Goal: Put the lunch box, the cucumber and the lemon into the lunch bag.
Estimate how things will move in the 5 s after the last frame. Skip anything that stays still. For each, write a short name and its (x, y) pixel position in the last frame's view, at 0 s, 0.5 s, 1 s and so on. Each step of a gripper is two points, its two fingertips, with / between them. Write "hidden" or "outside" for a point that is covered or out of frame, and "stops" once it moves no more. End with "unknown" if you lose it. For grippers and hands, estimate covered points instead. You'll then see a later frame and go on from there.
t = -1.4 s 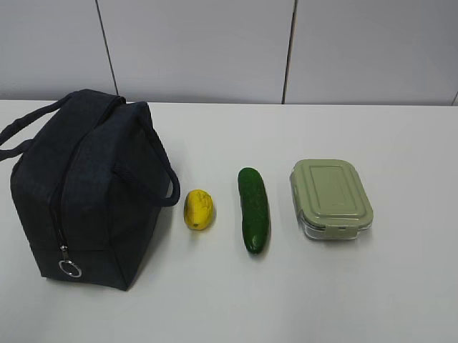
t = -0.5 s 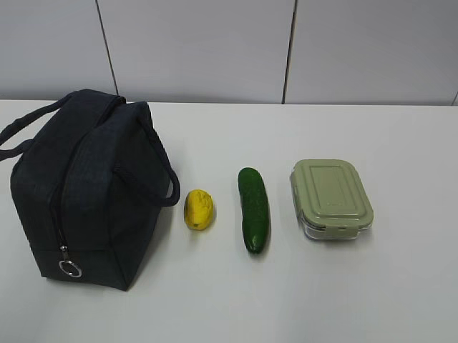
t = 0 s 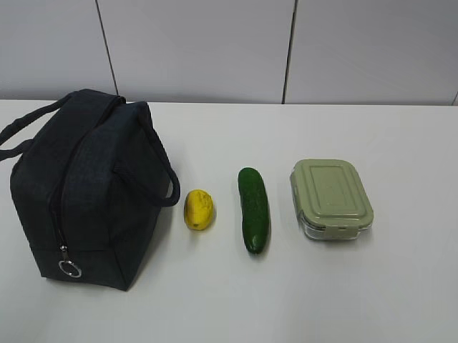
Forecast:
robot's right gripper: outside outside (392, 190)/(421, 195) (403, 143)/(420, 157) (388, 172)/(404, 186) (387, 175)/(404, 190) (374, 167)/(393, 185) (361, 176)/(375, 193) (342, 186)/(356, 203) (338, 191)/(353, 208) (337, 188)/(352, 204)

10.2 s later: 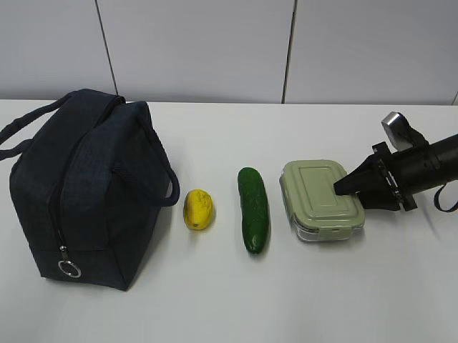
green-lidded lunch box: (322, 200) (322, 199) (323, 199) (323, 199) (323, 199) (323, 199) (323, 199) (324, 198) (326, 197) (329, 195) (330, 191)
robot's right gripper: (340, 192)/(350, 204) (341, 192)/(351, 205) (341, 192)/(351, 204) (341, 192)/(351, 204) (341, 192)/(351, 204) (341, 192)/(351, 204) (341, 192)/(351, 204) (341, 192)/(351, 204) (343, 188)/(354, 200) (346, 186)/(357, 197) (348, 182)/(358, 193)

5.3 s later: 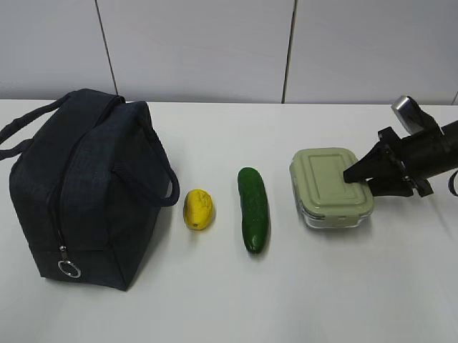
green-lidded lunch box: (331, 187) (334, 171) (335, 149) (314, 126) (277, 110) (252, 101) (227, 91) (224, 75) (210, 58) (179, 63) (196, 90)
dark navy lunch bag: (89, 189) (89, 189) (89, 189) (89, 189) (89, 189) (89, 189) (89, 189) (98, 177) (114, 161) (129, 154) (123, 143)
robot's left gripper: outside outside outside outside outside outside/(18, 113) (27, 132)/(53, 130) (65, 139)/(66, 139) (92, 108)/(93, 108) (112, 98)/(113, 98) (121, 90)/(121, 90)
robot's right gripper: (349, 178)/(359, 190) (353, 162)/(364, 174) (355, 139)/(366, 152) (339, 116)/(349, 130) (283, 97)/(293, 114) (256, 89)/(265, 108) (252, 81)/(261, 101) (251, 76)/(260, 97) (247, 45)/(253, 71) (210, 48)/(218, 75) (217, 82)/(228, 102)

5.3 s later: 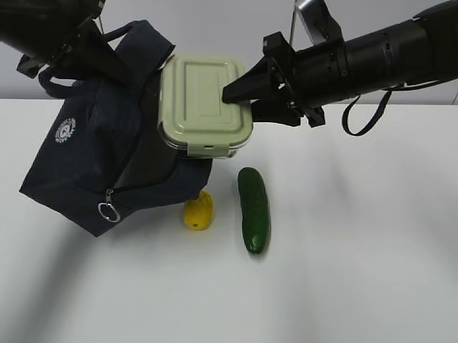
green-lidded lunch box: (205, 106) (205, 104) (186, 108) (170, 124) (160, 138) (152, 145) (141, 152) (136, 157) (136, 160) (135, 163) (135, 164)
dark navy lunch bag: (120, 137) (133, 124) (155, 124) (153, 131) (149, 144) (146, 150) (139, 152) (134, 154) (134, 158) (133, 162) (133, 164)
robot's left gripper: (126, 81)/(126, 81) (146, 63)/(146, 62) (156, 55)/(157, 55) (160, 74)/(160, 74) (162, 81)/(162, 81) (165, 94)/(165, 94) (165, 97)/(165, 97) (163, 99)/(164, 98) (160, 110)/(160, 110) (155, 114)/(155, 114) (154, 115)/(154, 114)
robot's right gripper: (228, 96)/(242, 112) (224, 96)/(238, 111) (201, 94)/(216, 109) (181, 120)/(196, 135) (181, 137)/(194, 152) (176, 143)/(189, 157) (157, 146)/(171, 159) (153, 150)/(167, 163) (154, 154)/(168, 166) (155, 162)/(169, 175) (155, 162)/(168, 175)

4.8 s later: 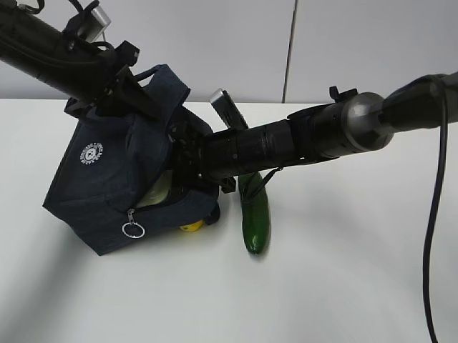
green-lidded lunch box: (135, 164) (135, 164) (132, 173) (131, 178) (130, 180) (127, 184) (123, 187) (118, 190) stops
dark navy lunch bag: (133, 164) (133, 164) (131, 166) (130, 166) (129, 166) (125, 166) (122, 170) (116, 172) (114, 174) stops
robot's left gripper: (155, 114)/(155, 114) (154, 115)/(154, 114) (154, 115)/(154, 115) (153, 115)/(154, 115) (148, 115)/(148, 115) (137, 116)/(138, 116) (123, 132)/(123, 132) (107, 134)/(107, 134) stops
robot's right gripper: (155, 162)/(168, 175) (155, 162)/(169, 175) (152, 159)/(167, 173) (148, 158)/(162, 173) (160, 158)/(174, 171) (176, 167)/(193, 174) (214, 158)/(234, 159) (257, 168)/(282, 167) (254, 159)/(289, 159) (246, 182)/(281, 184) (239, 193)/(273, 196)

